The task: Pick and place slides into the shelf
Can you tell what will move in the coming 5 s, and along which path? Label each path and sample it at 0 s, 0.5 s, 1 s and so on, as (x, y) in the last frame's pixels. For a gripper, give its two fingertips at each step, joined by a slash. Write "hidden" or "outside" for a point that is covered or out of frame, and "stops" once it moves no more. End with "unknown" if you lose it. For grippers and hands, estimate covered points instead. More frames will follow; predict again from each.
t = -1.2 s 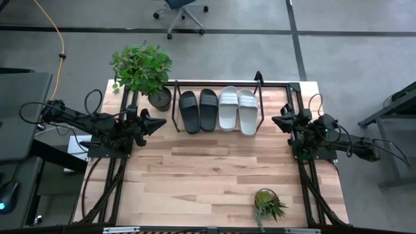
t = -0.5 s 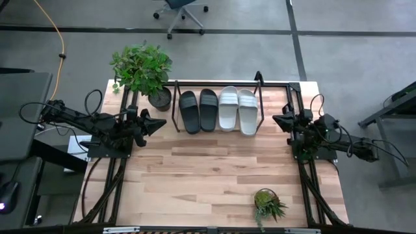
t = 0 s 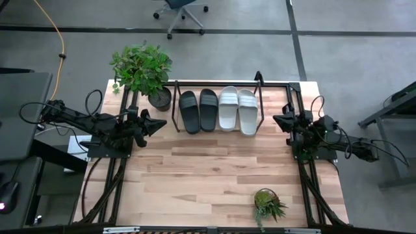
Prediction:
robot's left gripper: (167, 122)/(167, 122) (167, 122)/(167, 122) (167, 122)/(167, 122) (167, 122)/(167, 122) (167, 122)/(167, 122) (159, 114)/(159, 114) (144, 118)/(144, 118) (137, 120)/(137, 120) (145, 123)/(145, 123) (161, 134)/(161, 134) (163, 139)/(163, 139)
robot's right gripper: (273, 116)/(273, 116) (263, 122)/(263, 122) stops

